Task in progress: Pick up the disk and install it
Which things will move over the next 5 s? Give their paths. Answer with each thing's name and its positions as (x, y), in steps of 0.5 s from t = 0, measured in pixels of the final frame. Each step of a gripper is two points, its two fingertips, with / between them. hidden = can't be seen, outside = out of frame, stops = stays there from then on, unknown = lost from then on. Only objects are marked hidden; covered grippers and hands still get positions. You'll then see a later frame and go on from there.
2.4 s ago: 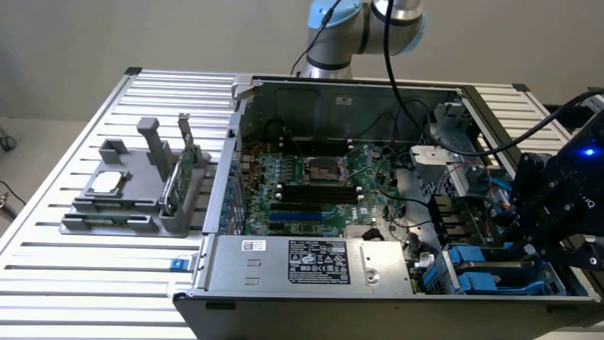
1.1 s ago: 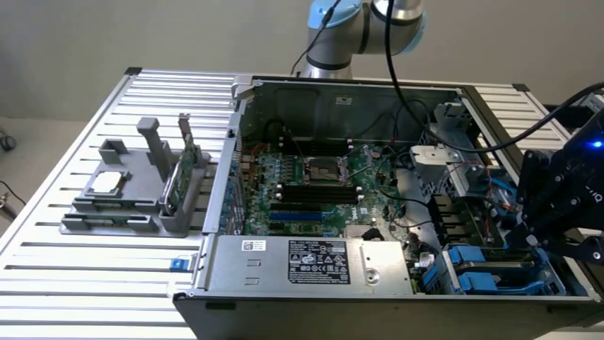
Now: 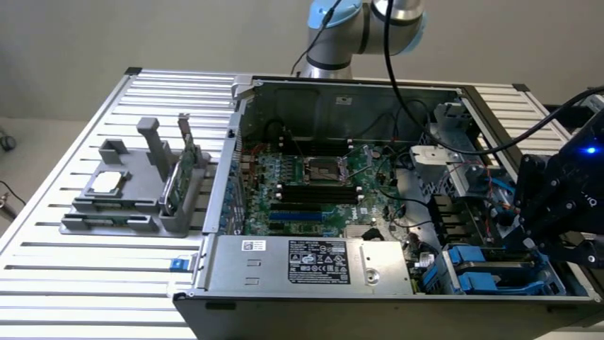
gripper: (510, 248)/(509, 248) (508, 249)/(508, 249) (507, 250)/(507, 249) (513, 244)/(513, 243) (524, 235)/(523, 234) (529, 228)/(528, 228) (513, 228)/(513, 228) (496, 228)/(496, 227) stops

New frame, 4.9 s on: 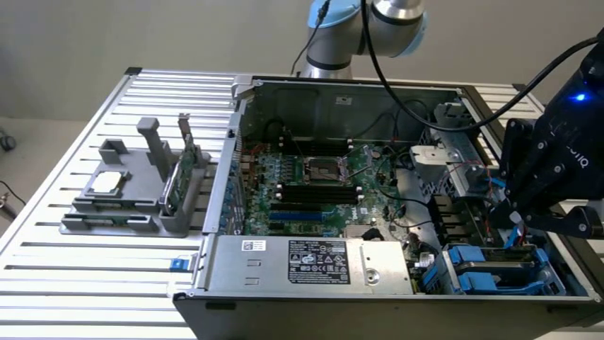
gripper: (496, 227)/(496, 227) (498, 232)/(493, 221) (494, 222)/(486, 206) (497, 221)/(489, 205) (498, 223)/(490, 208) (499, 228)/(492, 212) (502, 231)/(495, 216) (502, 230)/(494, 215) (501, 230)/(493, 215) (499, 228)/(495, 219) (497, 226)/(495, 222)

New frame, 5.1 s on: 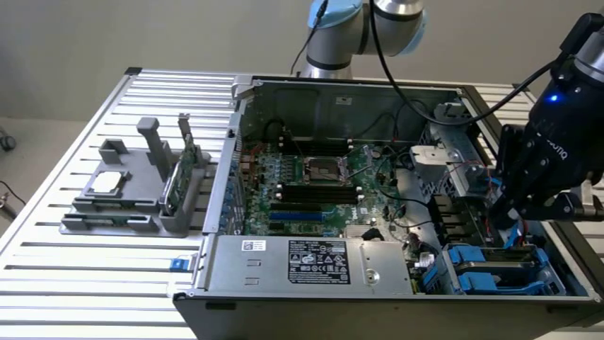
gripper: (497, 227)/(495, 222) (496, 227)/(494, 222) (495, 227)/(493, 222) (494, 229)/(492, 224) (493, 231)/(491, 227) (494, 234)/(492, 229) (497, 240)/(495, 235) (498, 244)/(496, 239) (498, 246)/(496, 241) stops

